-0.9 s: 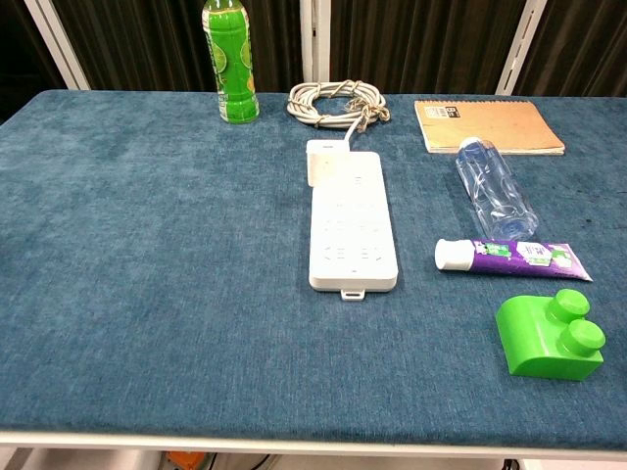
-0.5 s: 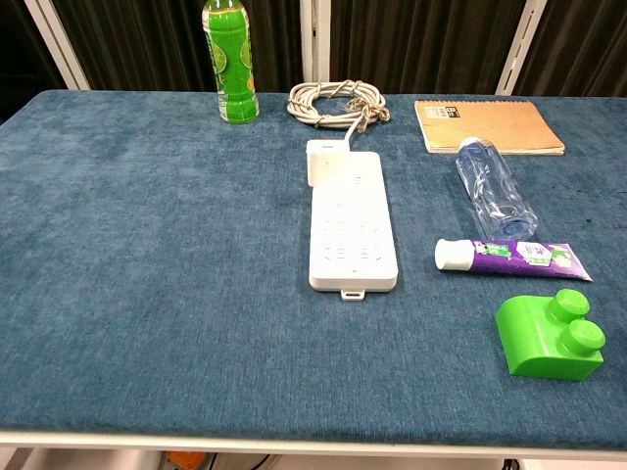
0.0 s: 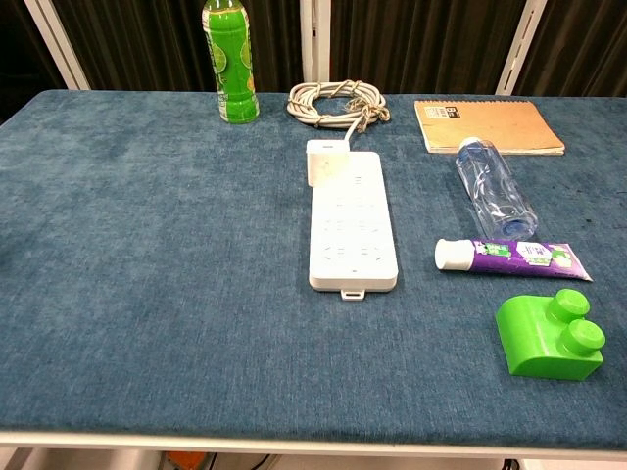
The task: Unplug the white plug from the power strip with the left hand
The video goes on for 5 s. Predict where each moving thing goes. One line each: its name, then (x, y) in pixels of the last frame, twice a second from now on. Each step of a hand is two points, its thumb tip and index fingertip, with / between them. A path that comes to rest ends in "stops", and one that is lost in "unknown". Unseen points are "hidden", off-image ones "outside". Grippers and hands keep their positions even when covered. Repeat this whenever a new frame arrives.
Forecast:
white plug: (327, 163) (327, 163) (327, 163) (327, 164) (326, 163) (326, 161) (326, 161) (321, 152) (275, 121) (184, 142) (175, 155)
left robot hand: outside (32, 183)/(76, 92) (187, 195)/(235, 124) (295, 200)/(343, 145) (317, 195)/(352, 152) (332, 179)/(350, 154) (337, 173)/(349, 154) (333, 163)/(344, 143) (286, 132)/(297, 109) (209, 162)/(238, 111) outside
right robot hand: outside (551, 255)/(476, 194) (461, 279)/(390, 223) (404, 295)/(338, 242) (402, 297)/(337, 243) (401, 295)/(336, 241) (399, 295)/(335, 240) (399, 295)/(336, 241) (407, 287)/(343, 229) (446, 252)/(382, 170) outside

